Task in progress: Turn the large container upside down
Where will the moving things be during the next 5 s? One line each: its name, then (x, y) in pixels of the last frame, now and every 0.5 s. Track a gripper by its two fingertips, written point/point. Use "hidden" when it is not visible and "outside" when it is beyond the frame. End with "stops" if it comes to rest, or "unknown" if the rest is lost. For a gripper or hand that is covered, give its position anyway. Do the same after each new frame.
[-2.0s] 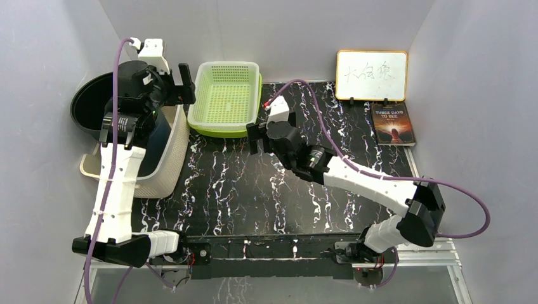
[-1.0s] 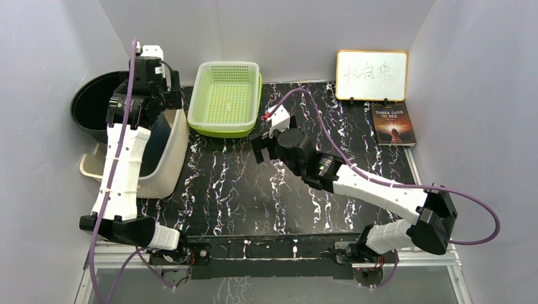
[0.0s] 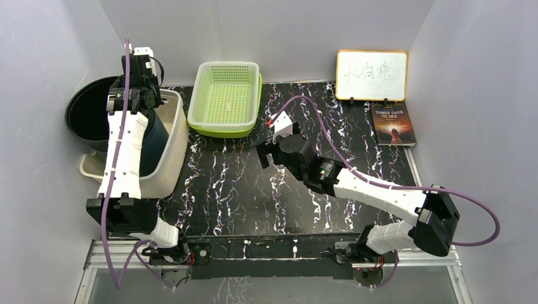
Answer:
black ribbed bucket: (116, 124) (90, 108) (96, 77) (185, 75) (198, 113) (208, 133) (214, 139) stops
robot's left gripper: (146, 101)/(149, 100) (123, 79)/(126, 78) (69, 63)/(73, 61) (181, 68)/(183, 68) (198, 103)/(200, 103) (224, 116)/(226, 116) (225, 122)/(241, 123) (201, 90)/(231, 91) (162, 89)/(196, 82) (153, 89)/(188, 81) (152, 96)/(187, 89)
robot's right gripper: (259, 149)/(282, 136) (263, 146)/(285, 135) (293, 119)/(316, 117) (308, 108)/(331, 110) (306, 107)/(329, 109) (307, 106)/(330, 109) (308, 106)/(332, 109) (299, 110)/(321, 108) (240, 123)/(256, 105) (209, 161)/(215, 139) (206, 161)/(208, 149)

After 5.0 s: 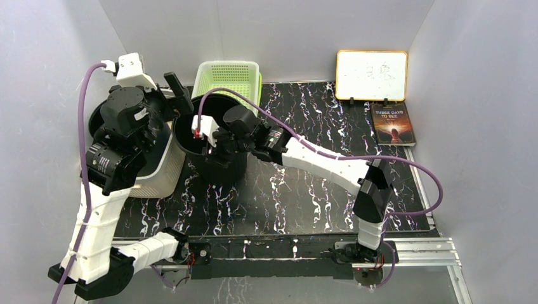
black ribbed bucket: (213, 139) (222, 143) (233, 149) (222, 174) (240, 165) (259, 143) (277, 146) (292, 141) (297, 139) stops
robot's left gripper: (152, 97)/(186, 89) (150, 97)/(185, 89) (146, 92)/(181, 84) (148, 91)/(184, 83) (149, 86)/(185, 78) (150, 90)/(186, 83) (155, 96)/(190, 90) (161, 100)/(195, 95) (165, 104)/(198, 99) (170, 109)/(202, 104) (181, 107)/(212, 104)
robot's right gripper: (206, 160)/(208, 149) (213, 153)/(213, 151) (239, 134)/(239, 132) (243, 143)/(243, 143) (257, 141)/(257, 141) (292, 134)/(292, 136) (305, 138)/(305, 140) (314, 131)/(313, 133) (316, 131)/(317, 134) (331, 121)/(336, 124) (338, 131)/(361, 140)

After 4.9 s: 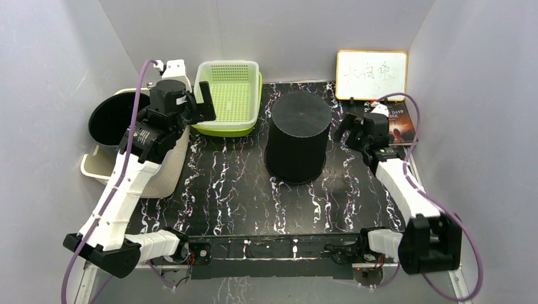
black ribbed bucket: (298, 138) (298, 138) (298, 136) (296, 130) (297, 100) (307, 77) (308, 72) stops
robot's left gripper: (179, 107)/(211, 104) (188, 107)/(219, 105) (191, 111)/(221, 110) (188, 115)/(218, 114) (188, 123)/(217, 122) (189, 124)/(219, 124) (190, 123)/(219, 124) (174, 104)/(207, 106) (127, 114)/(159, 109) (143, 116)/(167, 112) (160, 120)/(162, 120)
robot's right gripper: (336, 133)/(358, 141) (327, 150)/(351, 156) (305, 173)/(327, 177) (287, 162)/(309, 168) (286, 116)/(307, 125) (295, 94)/(315, 103) (295, 95)/(317, 99) (297, 92)/(321, 92) (290, 115)/(312, 113) (290, 117)/(312, 116) (290, 120)/(312, 119)

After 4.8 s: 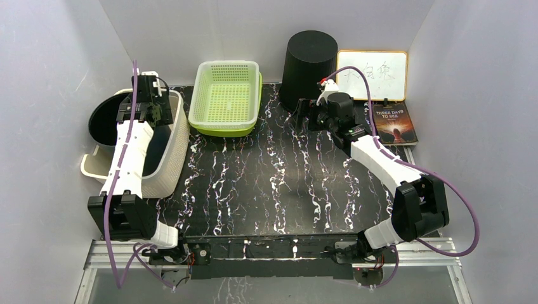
large dark blue bucket: (131, 136) (127, 139) (101, 119) (161, 104) (202, 120) (212, 145) (217, 152) stops
robot's left gripper: (147, 122)/(163, 120) (156, 123)/(159, 122) (130, 86)/(133, 86) (148, 76)/(151, 76) (200, 103)/(201, 103) (212, 123)/(214, 123) (229, 131)/(236, 132) (227, 118)/(243, 122) (184, 84)/(212, 81) (150, 91)/(180, 82) (148, 101)/(178, 91)
robot's right gripper: (289, 119)/(311, 117) (291, 122)/(312, 120) (291, 123)/(313, 122) (294, 120)/(316, 120) (296, 118)/(318, 118) (296, 117)/(318, 118) (298, 117)/(322, 117) (298, 120)/(321, 118) (259, 113)/(281, 102) (206, 174)/(216, 147) (209, 173)/(219, 147)

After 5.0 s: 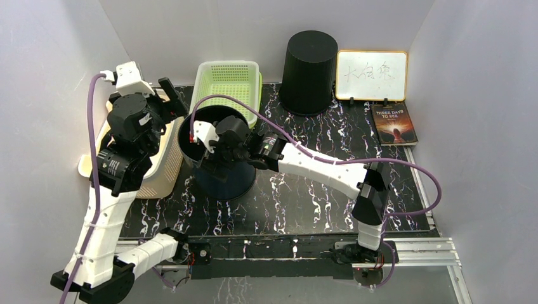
large dark blue bucket: (217, 152) (244, 148) (236, 144) (220, 175) (223, 181) (220, 179) (229, 170) (257, 153) (222, 174) (244, 141) (269, 137)
robot's left gripper: (147, 101)/(177, 92) (144, 102)/(174, 93) (133, 98)/(165, 87) (128, 96)/(162, 85) (130, 91)/(164, 81) (136, 82)/(170, 73) (139, 83)/(173, 75) (137, 83)/(172, 75) (135, 84)/(170, 76) (135, 86)/(170, 78) (140, 89)/(174, 81)
robot's right gripper: (209, 172)/(219, 147) (223, 163)/(224, 161) (229, 145)/(230, 144) (228, 156)/(228, 156) (247, 153)/(247, 154) (243, 149)/(243, 150) (255, 140)/(255, 141) (282, 127)/(282, 128) (239, 139)/(239, 140) (277, 125)/(277, 127) (300, 131)/(297, 139)

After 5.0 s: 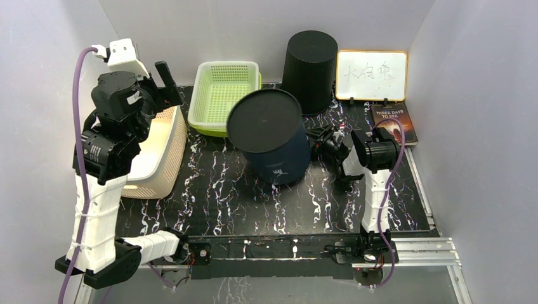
large dark blue bucket: (269, 137) (274, 137) (291, 128) (300, 127) (300, 127) (300, 127) (300, 127) (301, 127) (310, 124) (354, 107) (372, 98)
robot's left gripper: (140, 89)/(174, 82) (146, 92)/(179, 85) (150, 94)/(182, 88) (154, 98)/(186, 93) (171, 110)/(200, 107) (183, 117)/(211, 115) (168, 95)/(198, 92) (159, 99)/(191, 95) (161, 103)/(192, 100) (160, 108)/(191, 105) (166, 109)/(197, 107)
robot's right gripper: (300, 131)/(297, 140) (305, 128)/(301, 142) (319, 118)/(315, 132) (321, 118)/(326, 130) (332, 111)/(347, 122) (334, 79)/(352, 80) (247, 113)/(264, 100) (222, 135)/(243, 121) (239, 139)/(263, 128) (288, 122)/(311, 118) (304, 119)/(328, 116)

